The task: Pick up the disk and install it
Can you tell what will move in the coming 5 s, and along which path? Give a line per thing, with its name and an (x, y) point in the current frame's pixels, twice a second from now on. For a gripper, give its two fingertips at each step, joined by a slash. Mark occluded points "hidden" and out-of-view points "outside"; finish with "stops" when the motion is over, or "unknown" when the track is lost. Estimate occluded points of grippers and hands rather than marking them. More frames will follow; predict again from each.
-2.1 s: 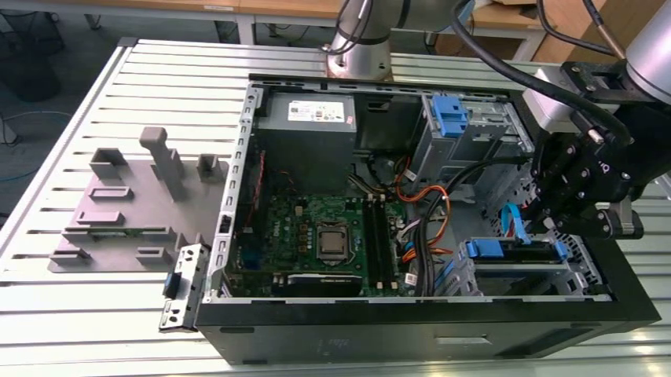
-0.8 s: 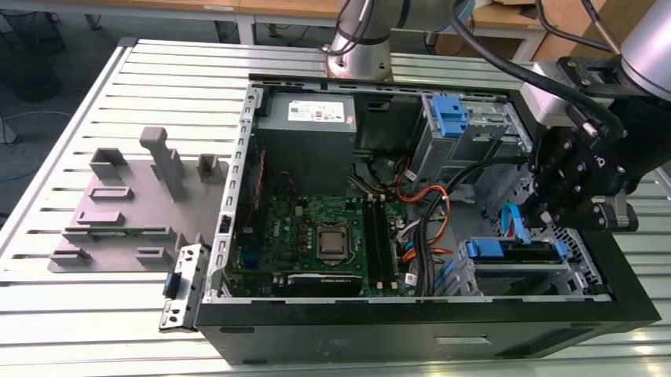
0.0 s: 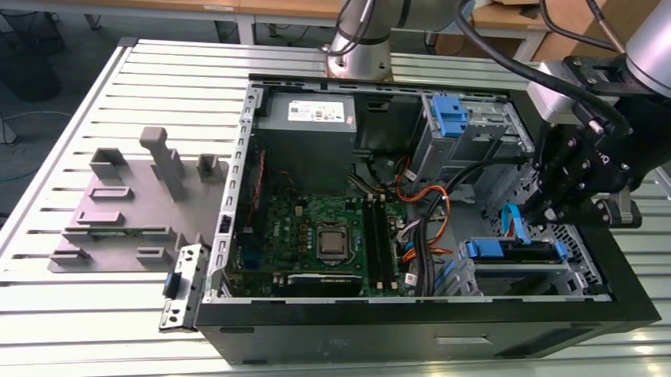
red and orange power cable: (514, 213) (517, 213) (520, 213) (520, 212) (520, 212) (520, 212) (522, 212) stops
gripper: (535, 211)/(540, 222) (541, 210)/(545, 221) (543, 210)/(548, 220) (542, 208)/(546, 218) (542, 206)/(547, 217) (543, 205)/(548, 215) (548, 205)/(552, 215) (552, 205)/(557, 216) (557, 206)/(562, 216) stops

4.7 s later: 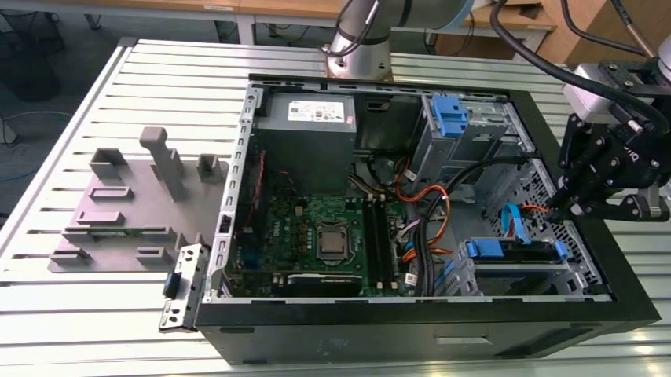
gripper: (560, 207)/(565, 217) (560, 208)/(564, 218) (559, 210)/(564, 220) (557, 213)/(562, 224) (548, 214)/(553, 225) stops

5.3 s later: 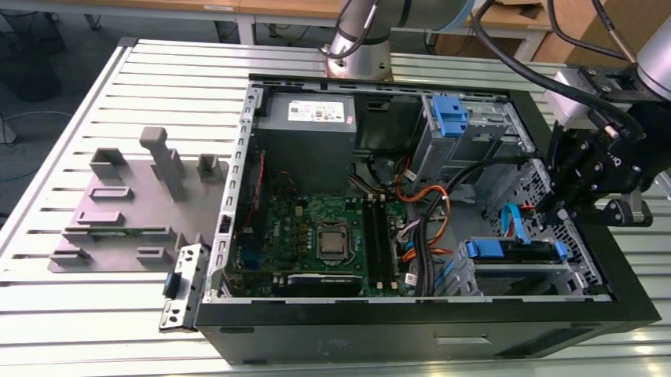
gripper: (548, 212)/(553, 222) (552, 212)/(557, 222) (556, 212)/(561, 222) (559, 213)/(564, 223) (559, 215)/(564, 225) (557, 219)/(563, 229) (553, 222)/(559, 232) (549, 225)/(554, 235) stops

